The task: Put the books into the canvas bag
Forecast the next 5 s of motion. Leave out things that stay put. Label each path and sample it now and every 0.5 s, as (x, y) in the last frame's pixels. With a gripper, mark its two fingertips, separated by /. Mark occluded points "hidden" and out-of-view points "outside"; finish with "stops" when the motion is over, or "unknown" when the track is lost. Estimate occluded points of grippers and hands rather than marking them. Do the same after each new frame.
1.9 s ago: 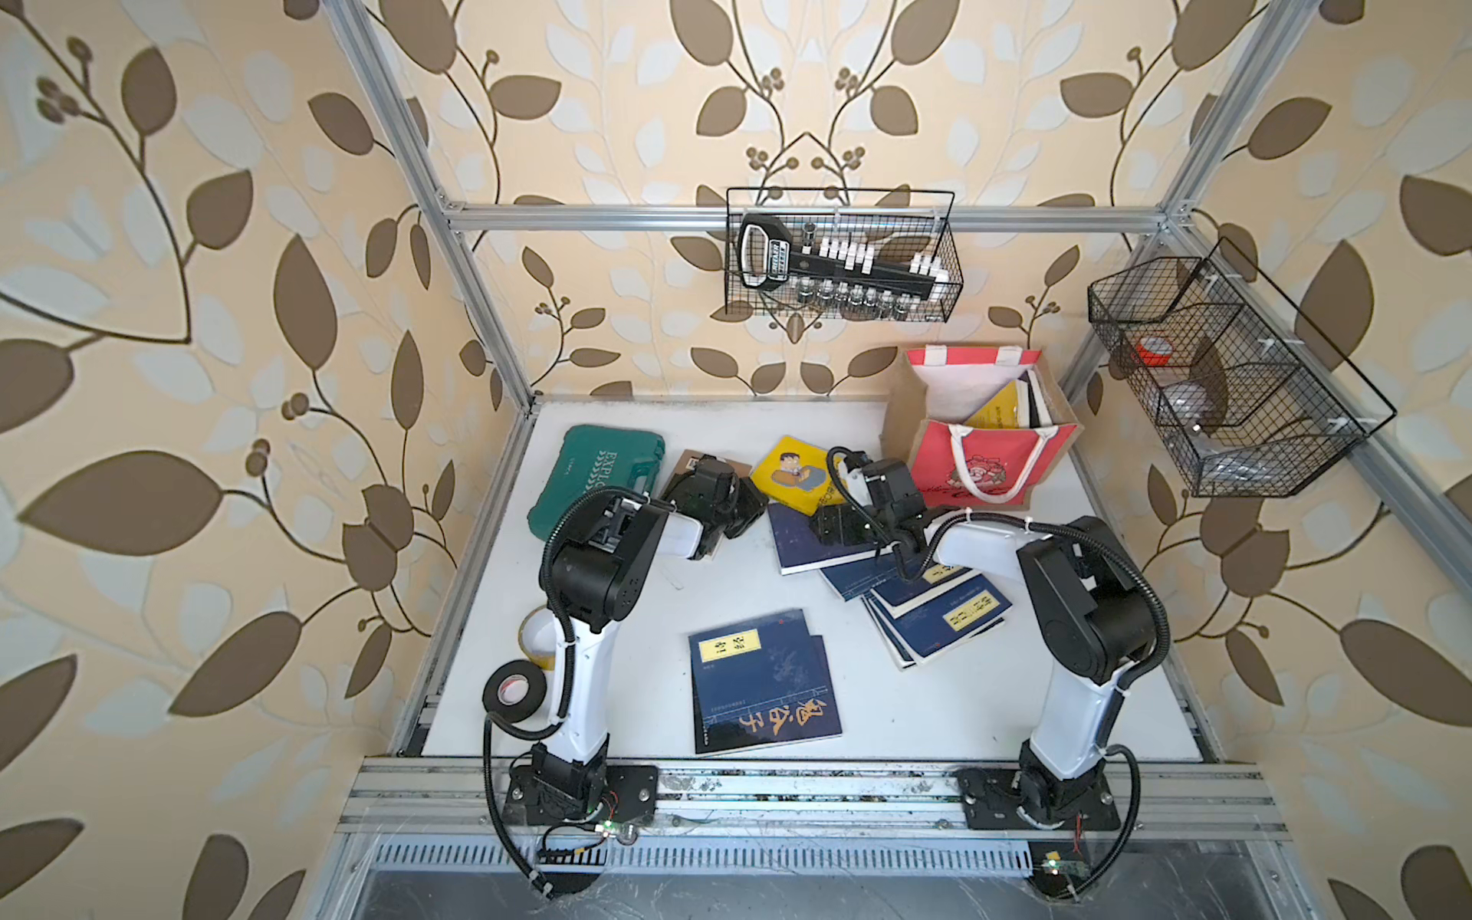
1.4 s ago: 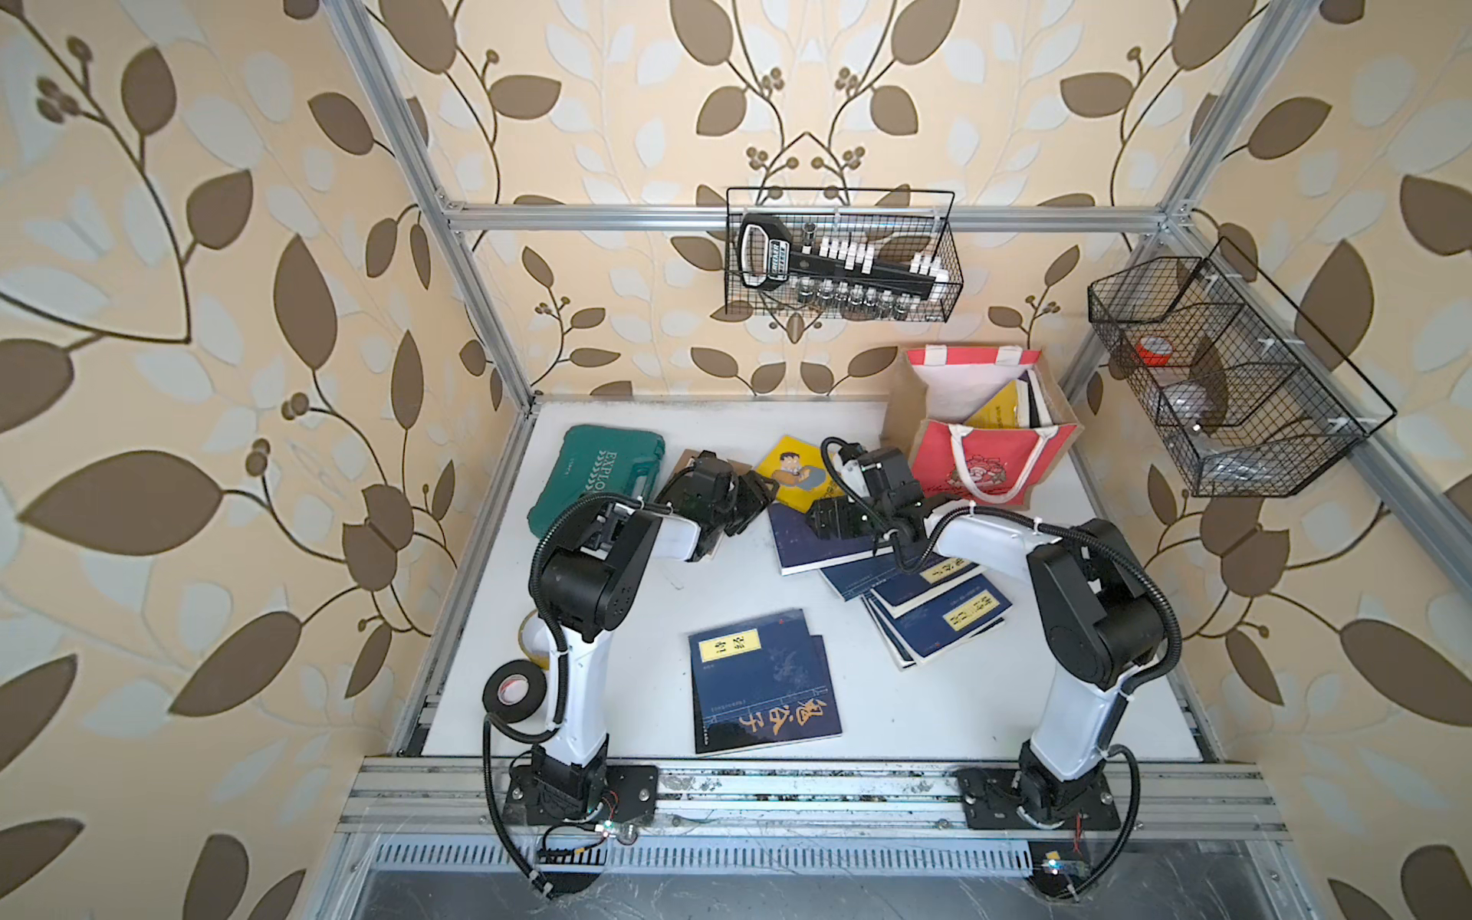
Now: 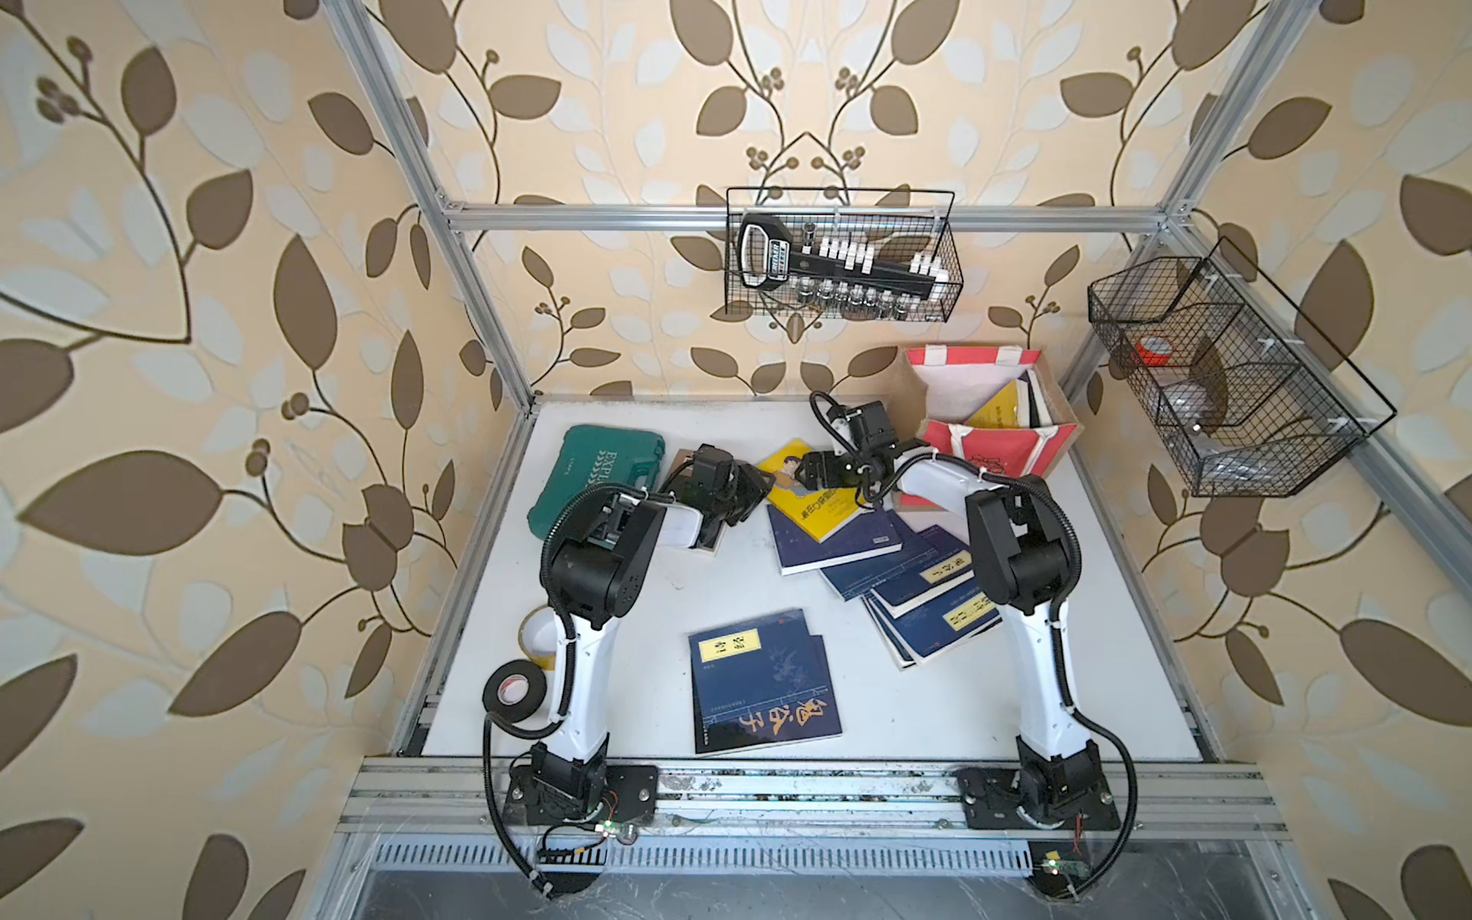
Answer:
yellow book: (814, 490) (803, 495) (797, 498) (785, 504) (769, 517) (770, 556) (770, 562) (783, 528) (892, 441) (1023, 343) (1010, 364)
robot's left gripper: (761, 494)/(775, 477) (764, 496)/(775, 481) (770, 491)/(774, 487) (760, 493)/(765, 489) (749, 500)/(755, 502) (751, 530)/(755, 535) (752, 527)/(756, 532) (750, 516)/(758, 526) (703, 495)/(748, 522) stops
robot's right gripper: (797, 475)/(838, 473) (790, 486)/(827, 483) (789, 491)/(824, 487) (793, 468)/(826, 461) (814, 483)/(835, 470) (834, 542)/(828, 512) (828, 554)/(818, 534) (827, 525)/(826, 522) (934, 378)/(938, 376) (1045, 346)/(1052, 347) (1040, 346)/(1047, 347)

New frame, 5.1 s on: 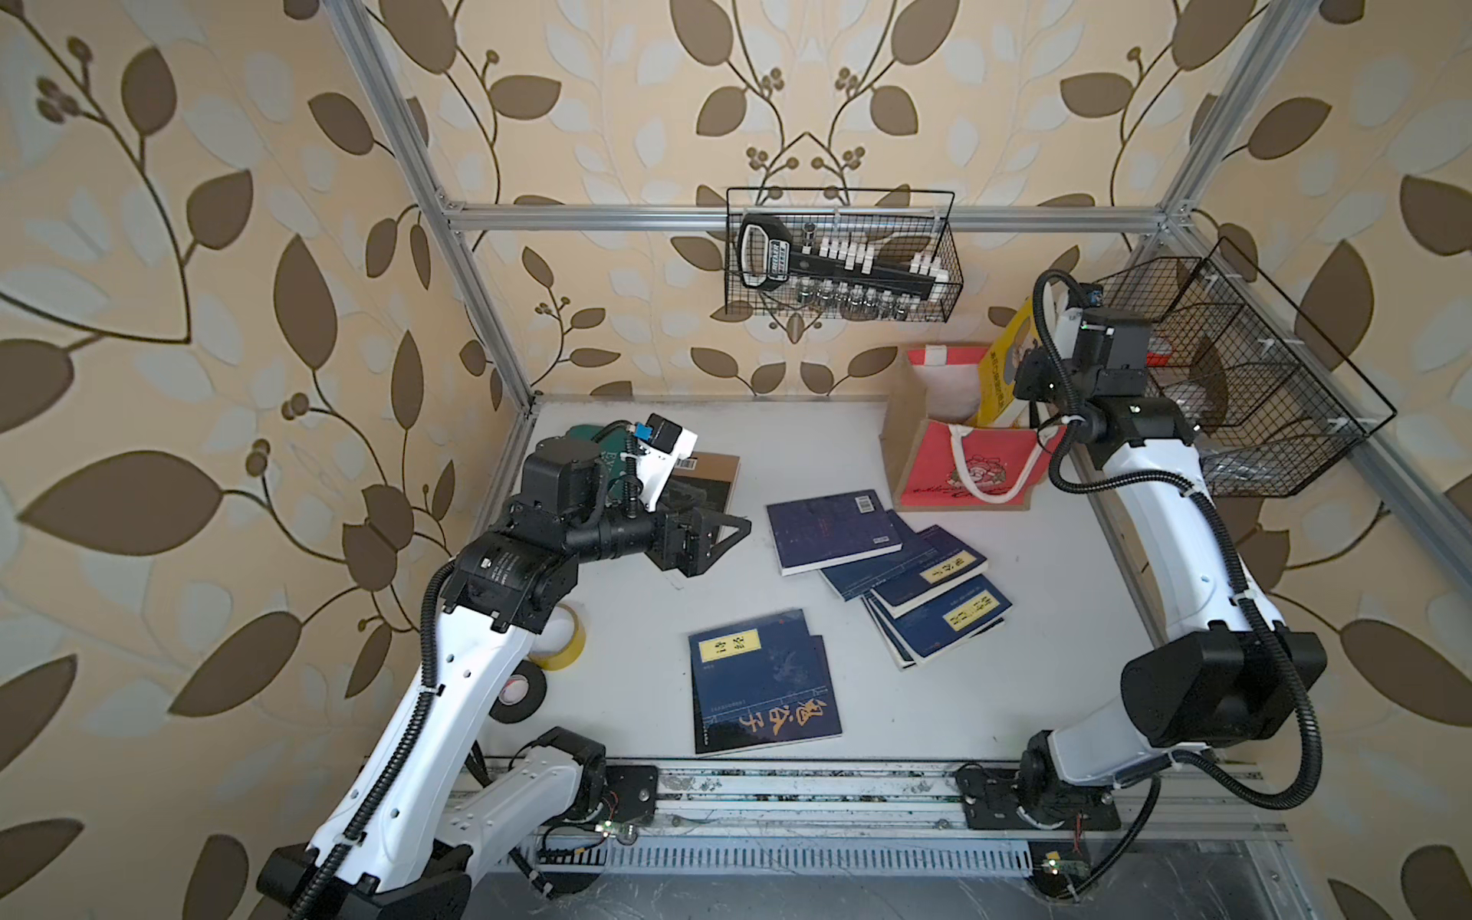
yellow book: (1007, 368) (993, 407) (991, 418) stops
robot's left gripper: (707, 497)/(749, 526) (707, 496)/(749, 523) (706, 493)/(748, 518) (715, 491)/(755, 508) (702, 499)/(749, 492) (700, 523)/(745, 500) (727, 565)/(769, 539) (748, 572)/(789, 544) (762, 570)/(798, 541) stops
robot's right gripper: (1033, 358)/(1039, 359) (1000, 406)/(1005, 407) (999, 396)/(1015, 400) (991, 376)/(1030, 384) (890, 394)/(947, 387) (825, 510)/(874, 501) (855, 532)/(903, 533) (850, 538)/(897, 538) (842, 538)/(886, 538) (836, 538)/(878, 538) (832, 541)/(874, 538)

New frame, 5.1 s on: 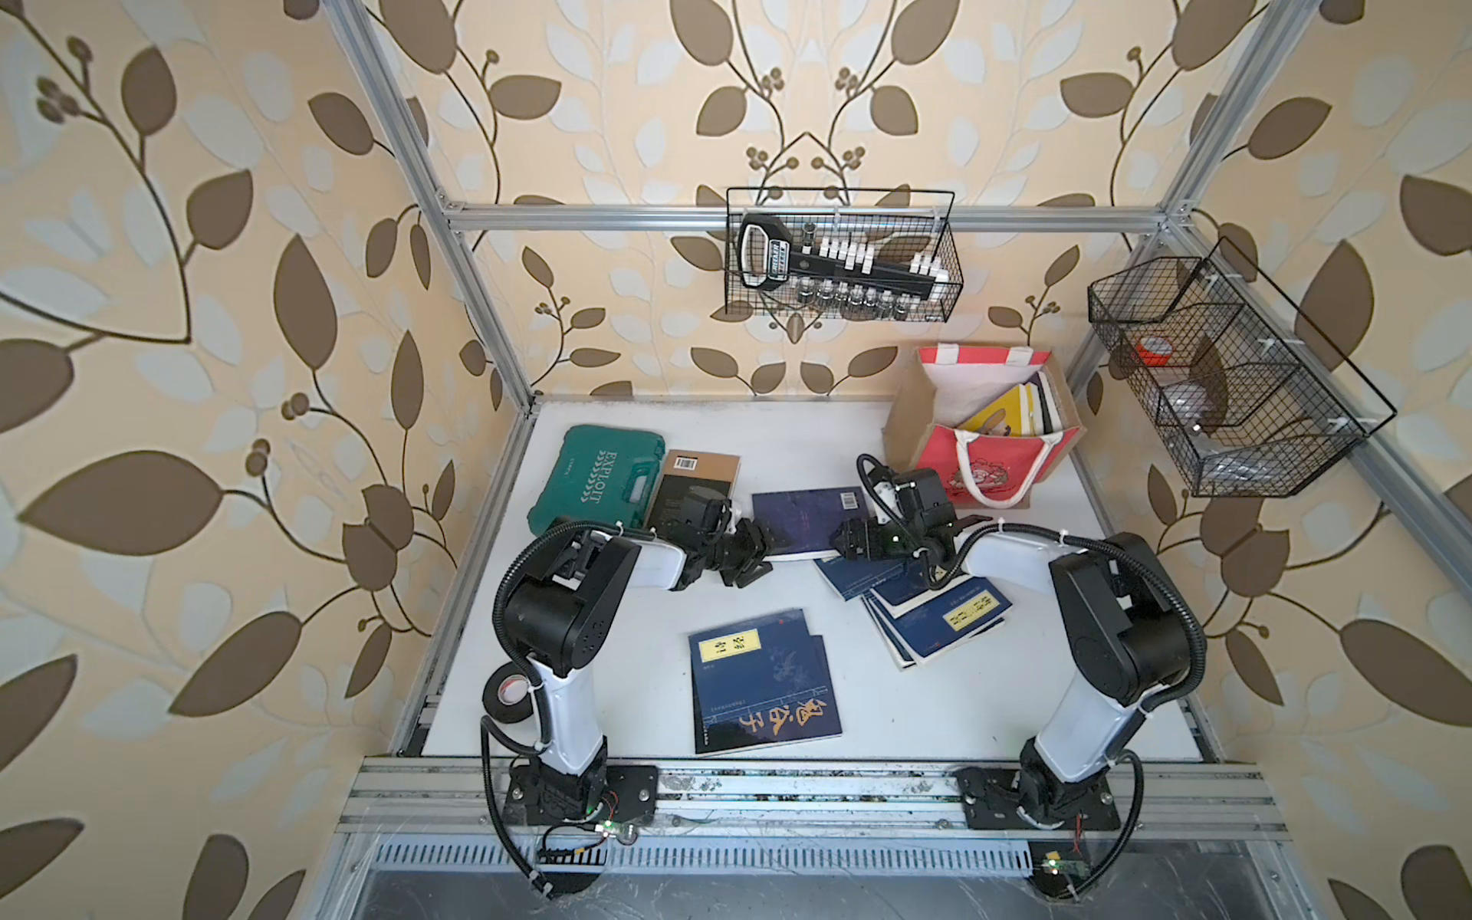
dark purple book: (810, 520) (805, 520) (796, 515) (781, 504) (767, 499) (774, 505) (788, 518) (800, 539) (792, 544) (787, 548) (782, 558)
robot's left gripper: (771, 565)/(790, 542) (762, 558)/(769, 550) (755, 551)/(759, 546) (749, 510)/(754, 506) (744, 513)/(750, 509) (751, 516)/(757, 513) (753, 518)/(769, 508) (712, 480)/(750, 458) (721, 489)/(753, 466) (738, 512)/(755, 506) (746, 508)/(749, 508)
robot's right gripper: (831, 542)/(873, 539) (828, 543)/(869, 539) (819, 555)/(861, 543) (781, 562)/(823, 521) (752, 565)/(789, 521) (754, 530)/(773, 512) (767, 531)/(770, 527) (816, 516)/(817, 513) (809, 543)/(810, 539) (803, 525)/(803, 522) (805, 527)/(800, 514)

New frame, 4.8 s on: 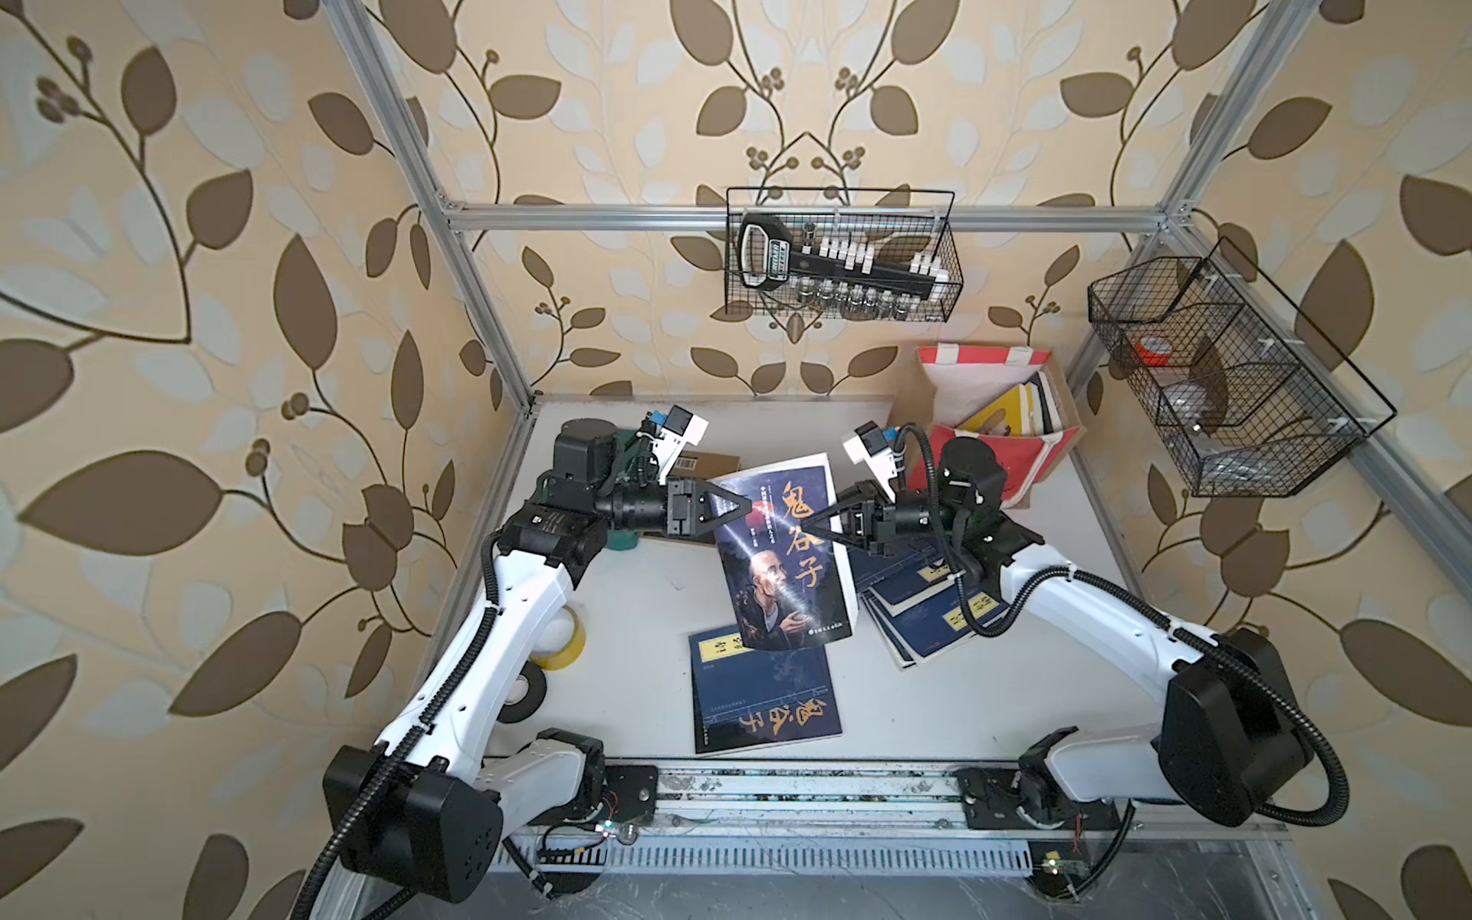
dark purple book: (782, 552) (782, 568) (788, 553) (923, 412) (1020, 341) (1017, 358) (1009, 383) (997, 406) (989, 420) stops
robot's left gripper: (746, 504)/(750, 505) (748, 518)/(751, 519) (743, 523)/(760, 530) (720, 518)/(754, 527) (719, 521)/(753, 530) (719, 520)/(753, 528) (719, 518)/(753, 525) (719, 518)/(753, 524) (719, 516)/(753, 521) (722, 520)/(758, 507) (681, 534)/(724, 506)
robot's right gripper: (803, 525)/(802, 521) (804, 517)/(799, 505) (796, 503)/(796, 501) (948, 365)/(953, 364) (1050, 298)/(1057, 298) (1038, 317)/(1045, 318) (1031, 358)/(1038, 359) (1027, 378)/(1037, 380) (1024, 372)/(1045, 376) (942, 368)/(1001, 365) (806, 475)/(851, 454)

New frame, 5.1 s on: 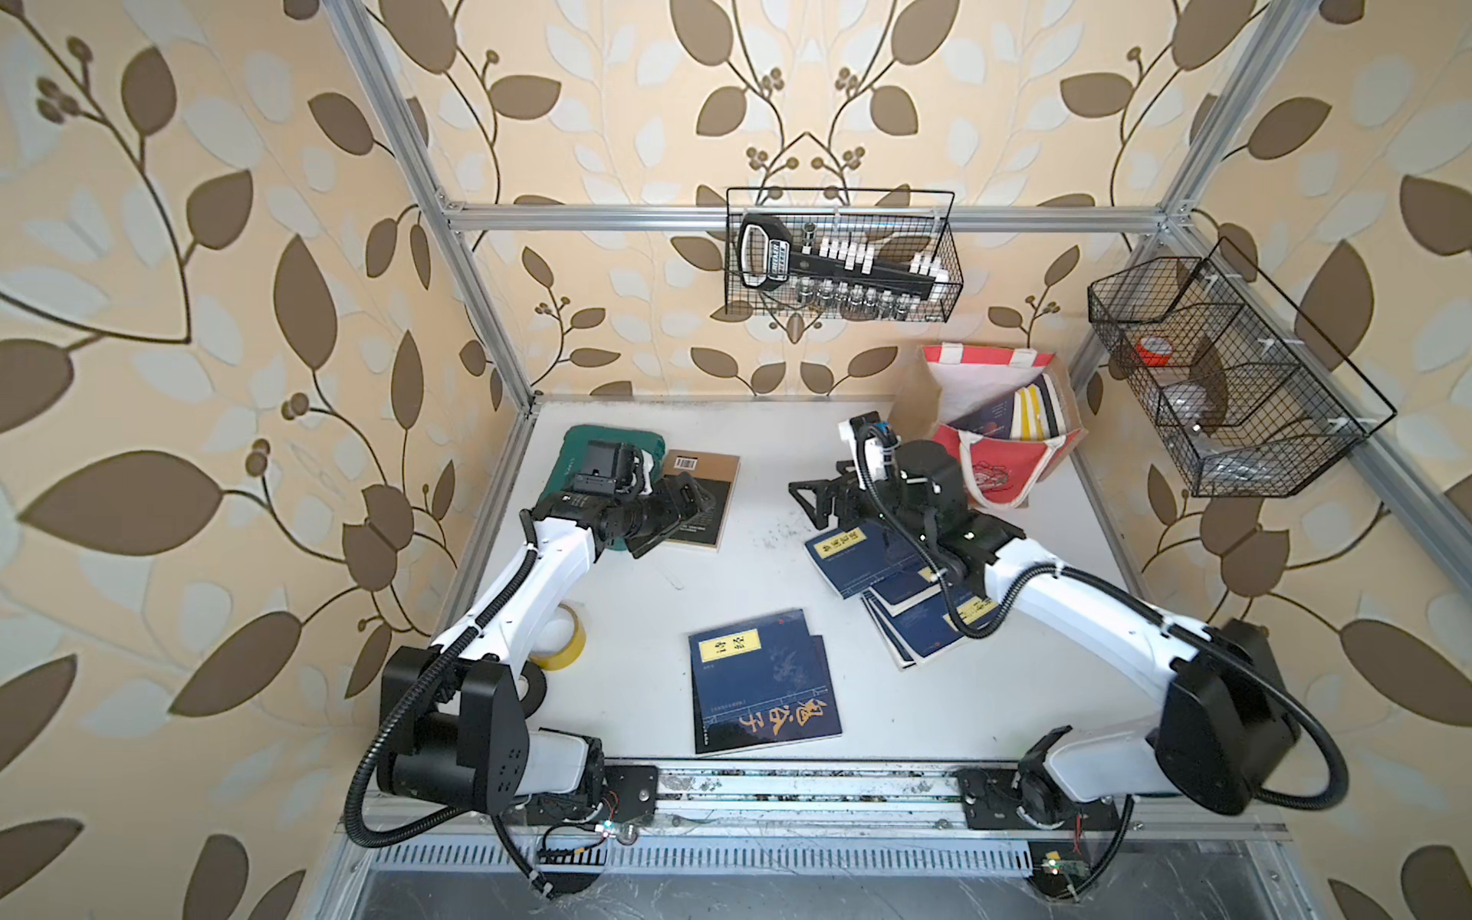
robot's left gripper: (670, 531)/(713, 501) (659, 528)/(702, 497) (651, 549)/(693, 514) (658, 569)/(700, 534) (662, 568)/(703, 534) (665, 572)/(705, 538) (663, 578)/(703, 544) stops
robot's right gripper: (792, 487)/(835, 468) (760, 521)/(797, 507) (731, 454)/(762, 450) (731, 448)/(752, 449) (720, 457)/(734, 458) (736, 497)/(747, 495) (728, 440)/(750, 431) (724, 452)/(742, 448) (709, 464)/(724, 457) (712, 482)/(722, 479) (745, 482)/(747, 481)

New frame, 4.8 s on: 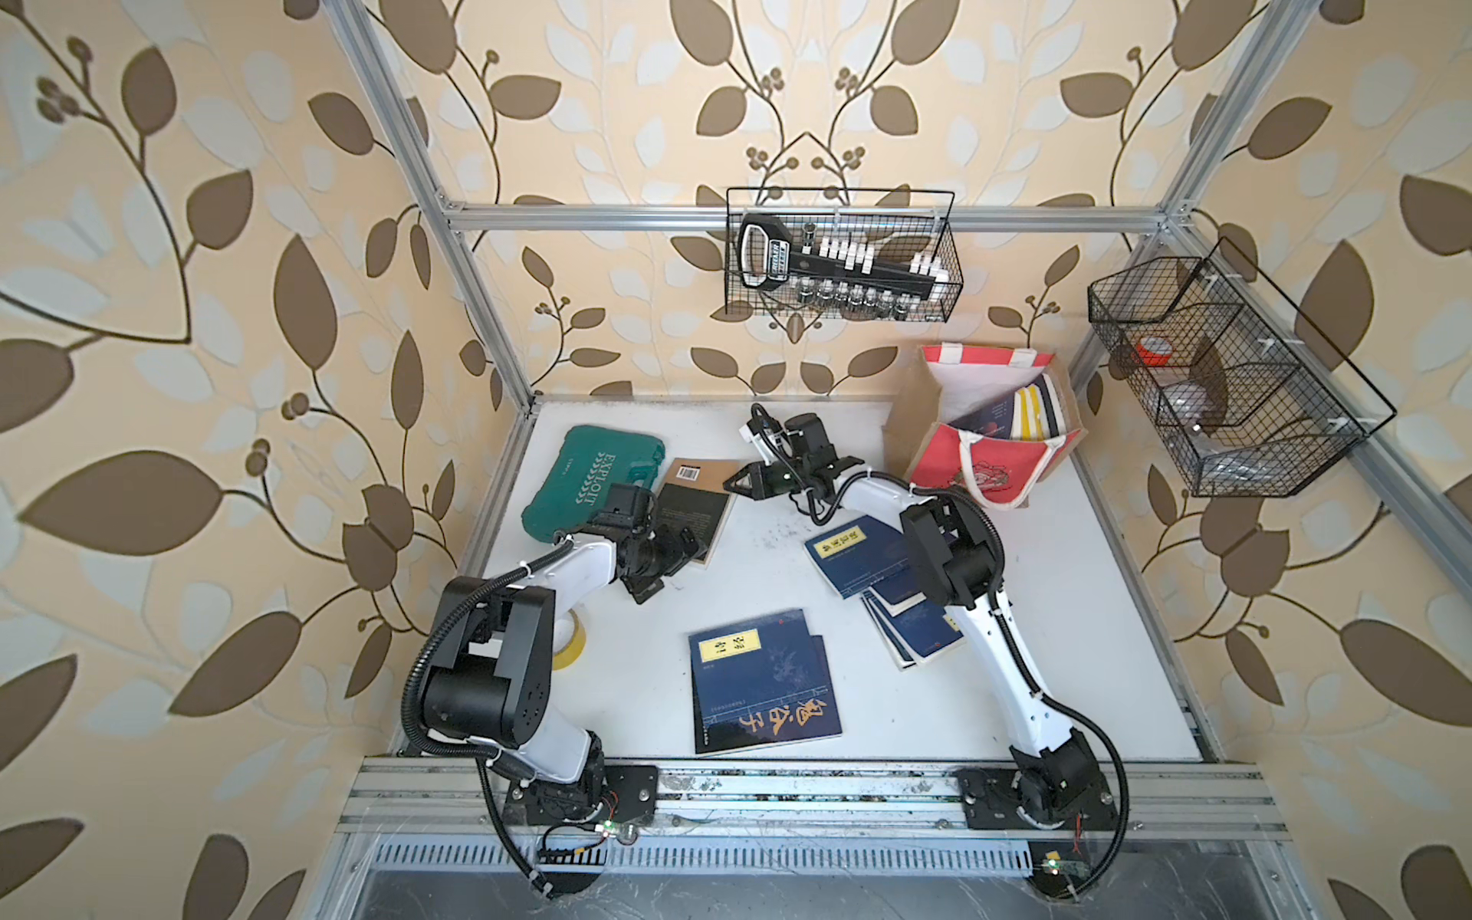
black and brown book: (690, 508) (731, 517) (771, 525) (812, 534) (803, 561) (793, 589) (787, 609) stops
robot's left gripper: (664, 582)/(704, 548) (665, 565)/(706, 531) (683, 522)/(723, 504) (700, 531)/(729, 512) (696, 538)/(724, 522) (690, 610)/(720, 583) (692, 618)/(722, 588) (694, 621)/(725, 590) (715, 615)/(742, 589) (729, 599)/(737, 591) (734, 581)/(737, 578)
robot's right gripper: (727, 483)/(731, 483) (771, 476)/(771, 475) (784, 493)/(784, 492) (798, 478)/(798, 477) (786, 506)/(786, 506) (772, 544)/(776, 542) (776, 571)/(793, 564) (774, 585)/(785, 578) (764, 591)/(776, 584) stops

